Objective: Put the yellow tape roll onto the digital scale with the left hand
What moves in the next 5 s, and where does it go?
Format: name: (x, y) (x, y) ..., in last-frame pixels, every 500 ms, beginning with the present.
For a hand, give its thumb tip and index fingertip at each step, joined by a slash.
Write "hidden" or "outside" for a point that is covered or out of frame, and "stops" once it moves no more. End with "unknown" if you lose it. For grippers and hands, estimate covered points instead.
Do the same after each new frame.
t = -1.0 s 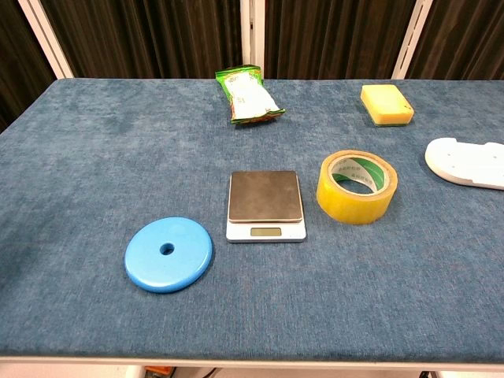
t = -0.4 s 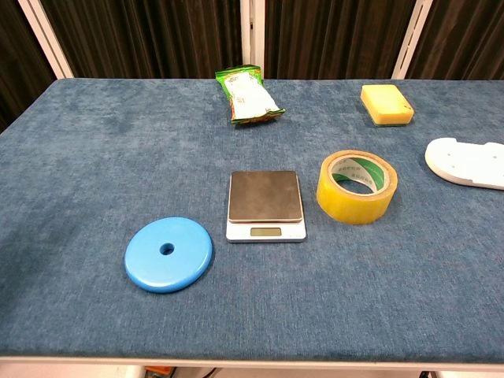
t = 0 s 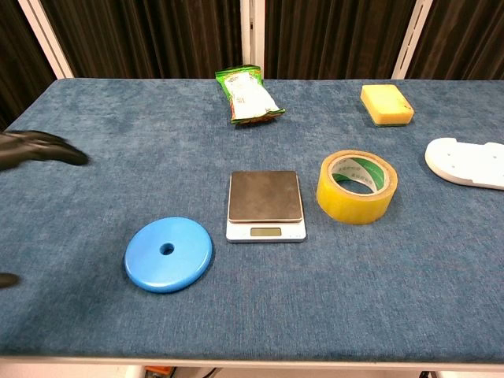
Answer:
left robot hand: (19, 280)/(87, 161) (150, 289)/(193, 189) (202, 294)/(234, 203) (214, 291)/(242, 205) (217, 294)/(244, 209) (218, 303)/(246, 217) (220, 285)/(248, 196) (222, 224)/(261, 128) (298, 228)/(343, 135) (337, 213)/(370, 123) (350, 222)/(374, 141)

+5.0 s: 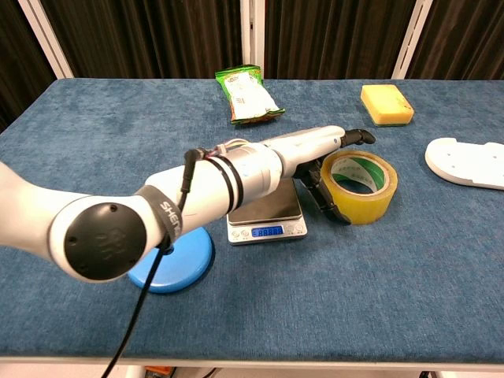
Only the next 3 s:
yellow tape roll: (357, 187) (356, 188) (359, 166) (280, 173) (265, 181) stops
left robot hand: (350, 222)/(374, 141) (357, 216)/(377, 151) (361, 189)/(375, 132) (275, 202)/(300, 139) (262, 209)/(283, 150) (221, 193)/(250, 102) (166, 168)/(194, 67)

